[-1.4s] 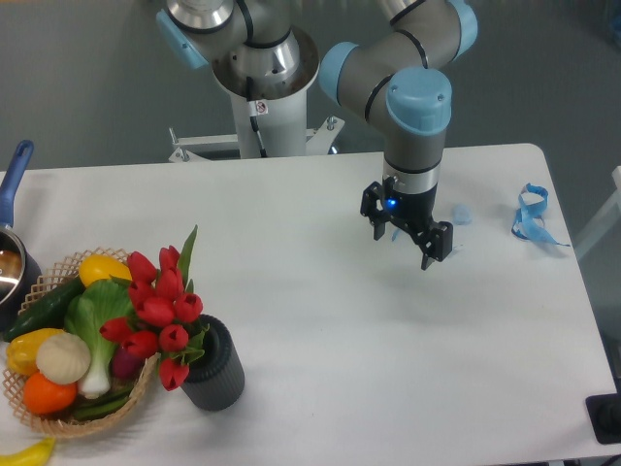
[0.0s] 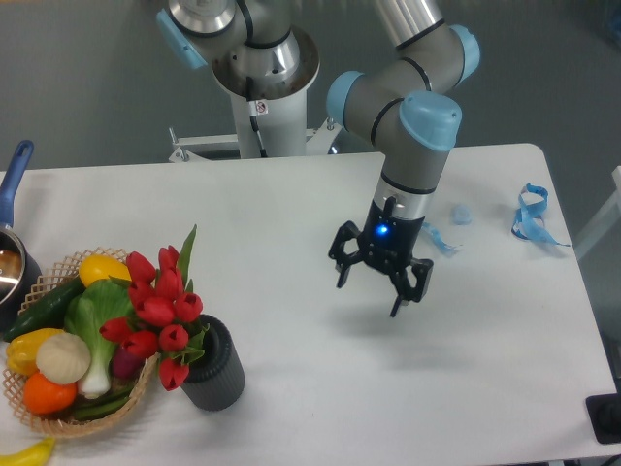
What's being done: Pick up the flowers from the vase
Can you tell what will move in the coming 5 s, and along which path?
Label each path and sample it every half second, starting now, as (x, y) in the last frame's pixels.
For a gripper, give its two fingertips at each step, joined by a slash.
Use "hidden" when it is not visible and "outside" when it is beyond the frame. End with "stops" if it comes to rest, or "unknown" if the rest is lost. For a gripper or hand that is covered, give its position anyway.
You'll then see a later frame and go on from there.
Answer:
red tulip bouquet: (163, 313) (163, 313) (163, 313) (163, 313) (162, 313) (161, 312) (155, 310) (148, 312) (145, 309) (146, 301) (157, 279)
gripper: (397, 311)/(348, 286) (347, 325)/(298, 290) (293, 328)/(251, 285) (233, 336)/(199, 288) (206, 339)/(175, 289) (185, 355)/(158, 302) (174, 355)/(154, 316) (170, 353)/(154, 321) (165, 346)/(147, 313) (159, 337)/(149, 319) (162, 311)/(152, 295)

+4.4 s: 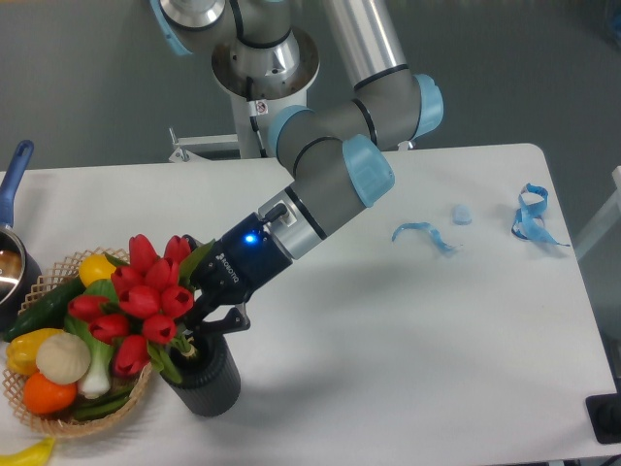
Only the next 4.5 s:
red tulip bouquet: (144, 305) (152, 286) (171, 255) (205, 231) (288, 234) (362, 255) (382, 264) (396, 272) (403, 278) (408, 282)
gripper: (161, 339)/(148, 317) (159, 327)/(150, 310) (180, 283)/(168, 265) (189, 274)/(176, 255) (284, 274)/(268, 257) (367, 299)/(348, 287) (406, 303)/(387, 297) (411, 271)/(394, 267) (424, 275)/(410, 272) (428, 282)/(411, 276)

